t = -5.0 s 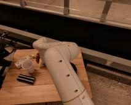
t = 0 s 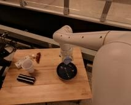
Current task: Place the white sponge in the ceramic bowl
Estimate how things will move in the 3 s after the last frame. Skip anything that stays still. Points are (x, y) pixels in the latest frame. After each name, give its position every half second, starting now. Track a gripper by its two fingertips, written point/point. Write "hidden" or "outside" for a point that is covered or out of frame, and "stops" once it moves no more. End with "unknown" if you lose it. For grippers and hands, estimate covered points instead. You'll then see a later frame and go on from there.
pale bluish-white sponge: (67, 61) (69, 62) (70, 64) (71, 65) (69, 65) (68, 64) (70, 67)
robot's right gripper: (68, 61)/(69, 60) (67, 60)/(68, 60) (66, 60)/(67, 60) (72, 65)/(73, 65) (69, 65)/(70, 64) (65, 65)/(72, 63) (64, 67)/(74, 65)

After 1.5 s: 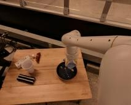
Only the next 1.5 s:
pale bluish-white sponge: (71, 65) (69, 65) (68, 64) (70, 67)
robot's right gripper: (72, 65)/(73, 65) (69, 65)/(70, 64) (65, 65)/(72, 63) (64, 67)/(74, 65)

